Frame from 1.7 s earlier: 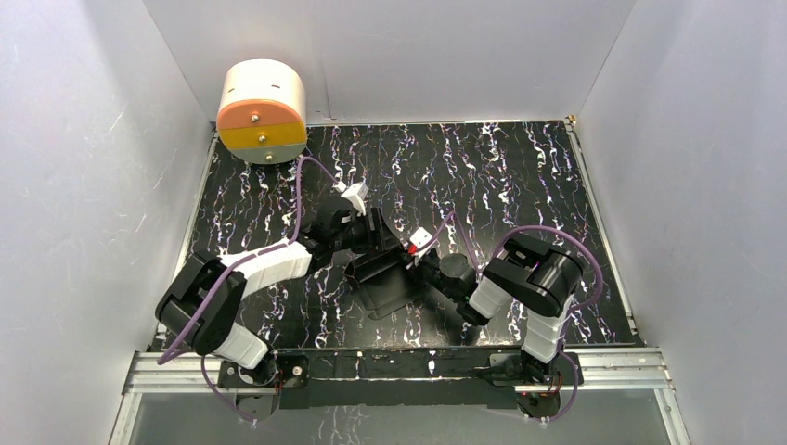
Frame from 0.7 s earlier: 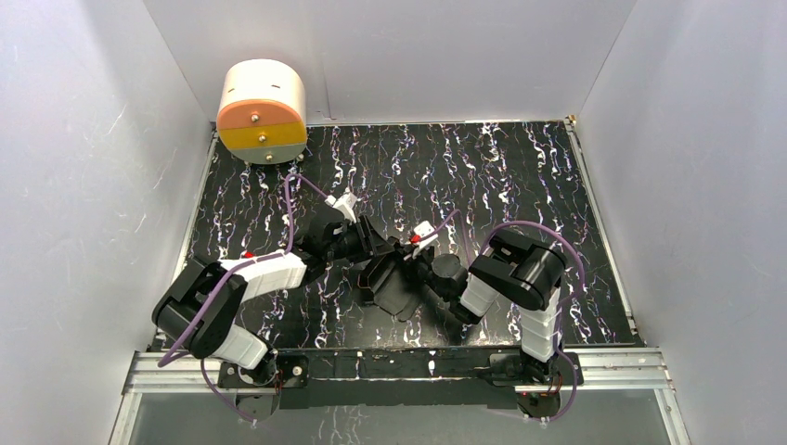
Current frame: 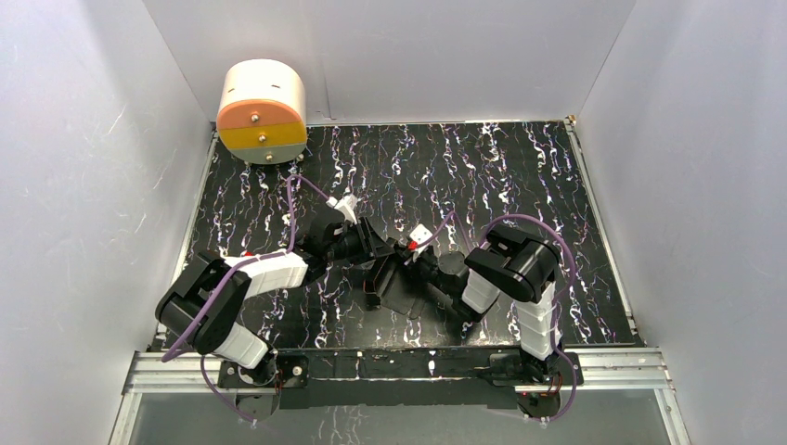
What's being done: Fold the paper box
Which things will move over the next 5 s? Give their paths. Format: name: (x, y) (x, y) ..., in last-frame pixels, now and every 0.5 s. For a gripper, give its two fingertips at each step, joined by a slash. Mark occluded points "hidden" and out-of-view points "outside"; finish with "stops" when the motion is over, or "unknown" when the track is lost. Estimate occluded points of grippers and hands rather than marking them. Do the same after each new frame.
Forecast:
black paper box: (398, 283) (400, 282) (401, 282) (402, 282) (403, 282) (404, 282) (405, 282) (407, 279) (407, 274) (404, 271) (404, 266)
robot's left gripper: (387, 254)/(394, 252) (387, 256)/(393, 255) (388, 256)/(394, 255) (392, 251)/(398, 250) (393, 250)/(398, 250) (392, 250)/(397, 250) (392, 248)/(397, 249) (391, 249)/(395, 249) (390, 244)/(394, 244) (390, 240)/(394, 240) (393, 237)/(397, 239)
robot's right gripper: (394, 250)/(397, 247) (395, 254)/(398, 250) (397, 253)/(400, 250) (401, 244)/(404, 242) (411, 255)/(417, 250) (406, 250)/(412, 244) (402, 241)/(407, 235) (400, 241)/(402, 237) (397, 239)/(401, 232) (402, 247)/(407, 238) (421, 235)/(427, 224)

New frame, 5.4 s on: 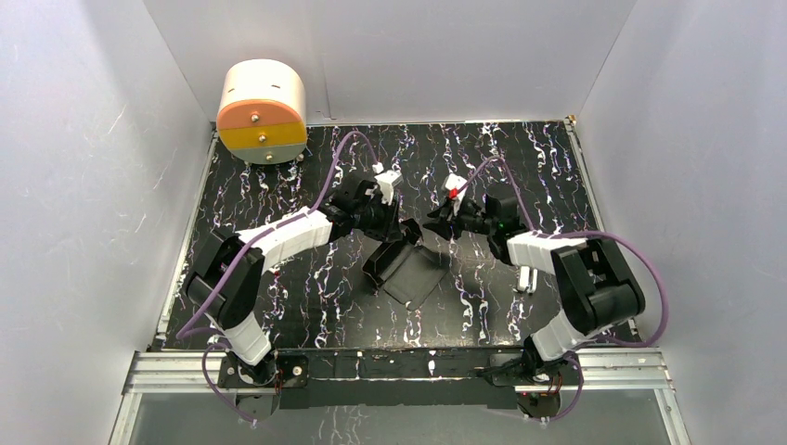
black paper box: (405, 266) (403, 270) (403, 276) (402, 282) (400, 285) (400, 285) (400, 285) (401, 281) (407, 274) (411, 270) (400, 269)
robot's right gripper: (423, 225)/(428, 214) (416, 228)/(418, 217) (412, 242)/(413, 233) (411, 248)/(412, 238) (414, 254)/(415, 242) (410, 260)/(412, 249) (407, 257)/(409, 248) (404, 250)/(406, 244) (403, 244)/(405, 240) stops

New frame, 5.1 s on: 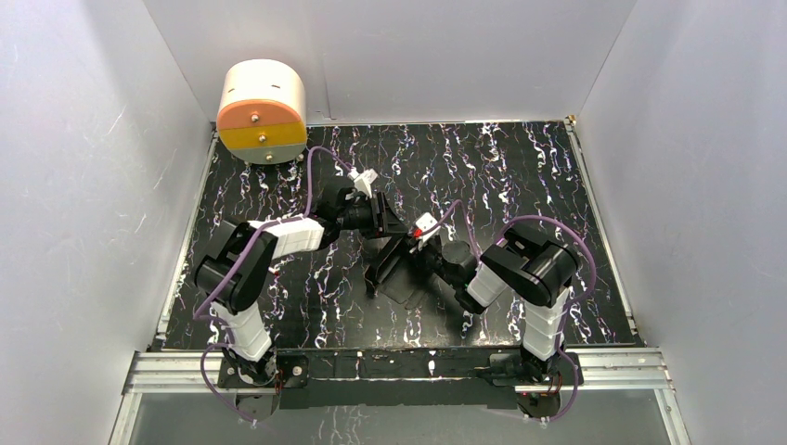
black paper box: (398, 269) (398, 268) (402, 266) (398, 262) (400, 252) (400, 251) (401, 249) (403, 248) (407, 254) (413, 266) (409, 272)
robot's left gripper: (400, 233)/(408, 231) (404, 234)/(409, 230) (405, 232)/(410, 227) (386, 210)/(399, 207) (350, 225)/(369, 221) (350, 221)/(371, 218) (366, 210)/(385, 213) (382, 218)/(385, 220) (393, 219)/(394, 219) (409, 234)/(409, 234) (406, 234)/(406, 234)
robot's right gripper: (403, 238)/(405, 236) (407, 236)/(410, 234) (411, 235)/(414, 233) (420, 238)/(427, 235) (420, 238)/(437, 230) (433, 234)/(447, 224) (430, 218)/(443, 211) (426, 219)/(436, 214) (426, 210)/(440, 200) (424, 221)/(434, 207) (427, 234)/(435, 220)

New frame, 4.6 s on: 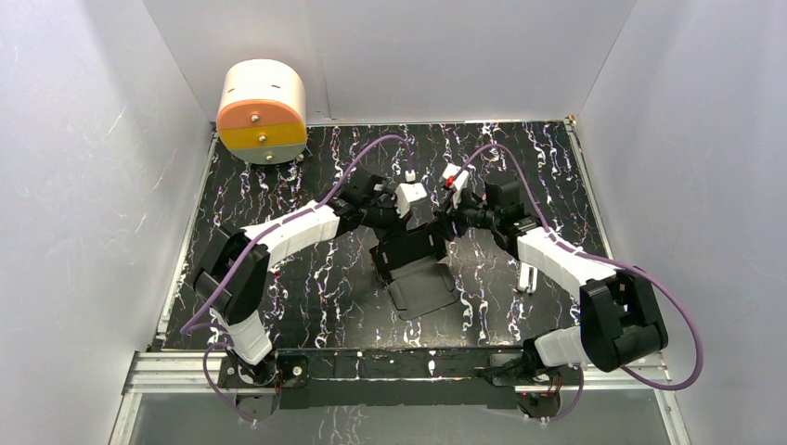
black paper box: (414, 269) (408, 273) (406, 280) (410, 287) stops
robot's left gripper: (408, 234)/(408, 235) (402, 235)/(402, 235) (398, 243)/(398, 243) (400, 248)/(400, 248) (405, 254)/(405, 254) (406, 258)/(406, 258) stops
robot's right gripper: (425, 227)/(433, 213) (432, 234)/(443, 220) (445, 247)/(456, 240) (439, 262)/(448, 255) (436, 263)/(446, 256) (432, 265)/(441, 255) (428, 265)/(435, 255) (444, 246)/(456, 236) (450, 258)/(460, 253) (429, 268)/(435, 260) (425, 266)/(429, 260)

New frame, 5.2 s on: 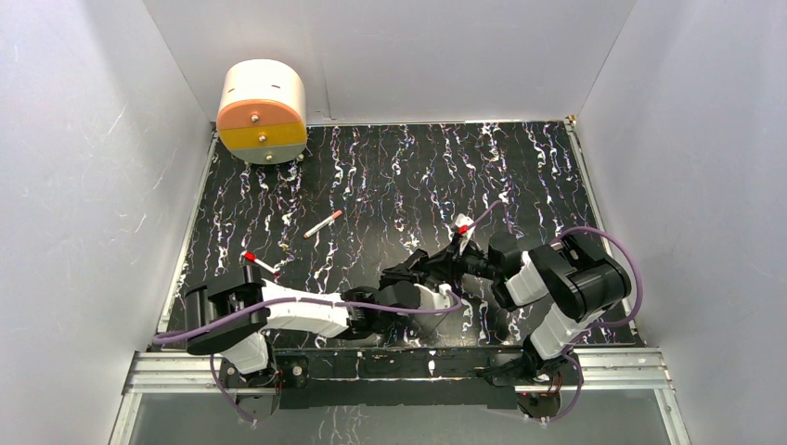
robot's left gripper: (406, 266)/(407, 272) (403, 255)/(415, 278) (380, 232)/(403, 245) (389, 245)/(403, 250) (401, 255)/(407, 257) (395, 242)/(410, 246) (385, 240)/(398, 239) (398, 243)/(403, 242) stops
robot's right gripper: (424, 265)/(426, 260) (420, 263)/(422, 259) (418, 261)/(420, 257) (414, 262)/(417, 258) (411, 257)/(415, 252) stops

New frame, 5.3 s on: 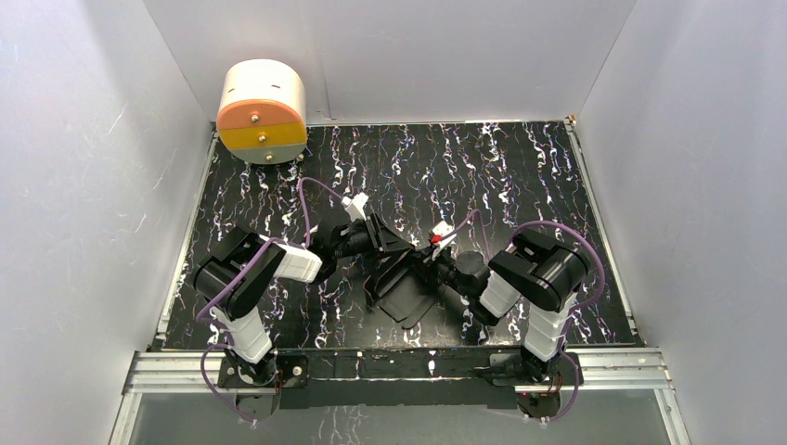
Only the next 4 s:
robot's left gripper: (405, 250)/(409, 248) (409, 250)/(413, 246) (412, 248)/(416, 244) (411, 249)/(415, 244) (414, 247)/(418, 243) (406, 248)/(409, 244) (395, 237)/(401, 233) (359, 240)/(370, 238) (349, 280)/(359, 279)
robot's right gripper: (409, 253)/(412, 251) (413, 250)/(416, 248) (416, 248)/(419, 247) (414, 249)/(418, 247) (418, 246)/(421, 244) (418, 247)/(425, 244) (421, 250)/(437, 242) (413, 246)/(433, 233) (401, 257)/(420, 253)

